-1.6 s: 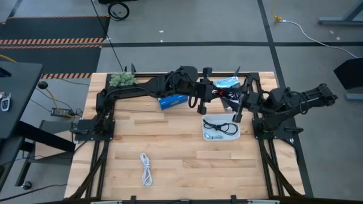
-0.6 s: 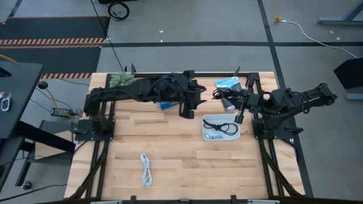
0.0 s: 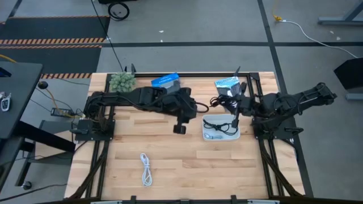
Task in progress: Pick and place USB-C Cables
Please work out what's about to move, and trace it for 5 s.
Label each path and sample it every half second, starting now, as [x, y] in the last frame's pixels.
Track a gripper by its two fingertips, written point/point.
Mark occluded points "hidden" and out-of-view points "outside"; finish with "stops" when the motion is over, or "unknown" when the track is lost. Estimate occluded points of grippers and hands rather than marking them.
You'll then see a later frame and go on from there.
black cable with red tie: [224, 101] [223, 106] [222, 111] [221, 115] [221, 120] [221, 124] [221, 127] stops
robot's left gripper: [197, 111]/[196, 116] [181, 114]/[181, 120] [174, 110]/[174, 116] [161, 111]/[162, 117] [152, 106]/[154, 113] [151, 103]/[153, 109] [151, 103]/[153, 109] [157, 113]/[158, 120] [163, 122]/[163, 128] [160, 148]/[162, 154] [156, 162]/[161, 166]
robot's right gripper: [217, 102]/[218, 100] [213, 110]/[213, 108] [215, 123]/[215, 121] [218, 126]/[218, 124] [217, 127]/[217, 125] [216, 129]/[217, 127] [215, 130]/[216, 126] [215, 120]/[217, 114] [219, 93]/[222, 87] [215, 107]/[216, 99] [228, 114]/[228, 105]

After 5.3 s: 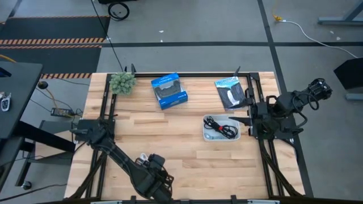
white coiled cable: [146, 169] [146, 169] [146, 169] [146, 169] hidden hidden [162, 155] [193, 139] [213, 134] [222, 137] [225, 138]
robot's left gripper: [152, 167]/[161, 172] [144, 172]/[152, 176] [137, 170]/[143, 172] [141, 174]/[145, 176] [145, 167]/[155, 170] [147, 167]/[152, 169] [163, 158]/[166, 160] [194, 136]/[196, 141] [210, 131]/[212, 136] [221, 136]/[221, 141] [224, 137]/[225, 142]
robot's right gripper: [229, 117]/[228, 109] [231, 126]/[228, 118] [233, 132]/[230, 124] [234, 133]/[231, 124] [232, 134]/[229, 125] [232, 134]/[229, 126] [232, 135]/[229, 127] [230, 138]/[227, 130] [222, 147]/[218, 134] [215, 149]/[211, 133] [214, 146]/[211, 132]

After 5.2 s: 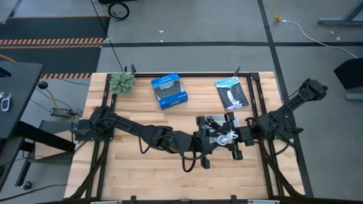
white coiled cable: [226, 138] [224, 135] [227, 127] [229, 110] hidden hidden hidden [220, 130] stops
robot's left gripper: [225, 136]/[225, 142] [222, 132]/[224, 141] [209, 129]/[211, 143] [198, 113]/[198, 121] [179, 107]/[178, 114] [168, 115]/[168, 121] [167, 120]/[167, 126] [160, 123]/[160, 128] [157, 125]/[157, 130] stops
robot's right gripper: [213, 144]/[211, 133] [211, 139]/[211, 136] [216, 131]/[216, 128] [220, 115]/[221, 112] [220, 117]/[220, 115] [223, 126]/[224, 124] [226, 125]/[226, 123] [227, 130]/[227, 129] [227, 140]/[227, 139] [227, 137]/[227, 135] [229, 133]/[230, 126]

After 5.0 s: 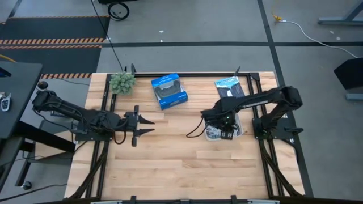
black cable with red tie: [222, 126] [222, 126] [222, 126] [222, 126] [222, 126] [222, 126] [221, 124] [223, 122] [225, 120] stops
white coiled cable: [221, 133] [221, 133] [221, 133] [221, 133] [221, 133] [221, 132] [220, 130] [222, 127] [225, 125] stops
white plastic bin: [223, 126] [223, 126] [223, 126] [223, 126] [223, 126] [223, 126] [222, 125] [224, 123] [226, 120] stops
robot's left gripper: [155, 124]/[155, 129] [152, 124]/[152, 129] [149, 124]/[148, 130] stops
robot's right gripper: [229, 133]/[230, 126] [224, 121]/[225, 115] [227, 128]/[228, 123] [228, 138]/[229, 132] [230, 136]/[230, 133] [232, 134]/[232, 134] [229, 131]/[229, 131] [229, 129]/[230, 126] [236, 124]/[237, 120] [225, 116]/[225, 112] [223, 112]/[222, 107]

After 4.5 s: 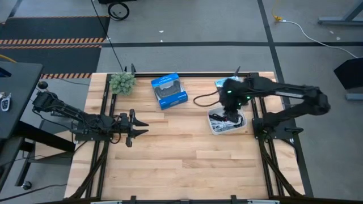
robot's right gripper: [225, 116]/[225, 112] [223, 112]/[222, 107] [221, 117]/[221, 112] [223, 113]/[224, 108] [225, 114]/[225, 109] [228, 108]/[228, 105] stops

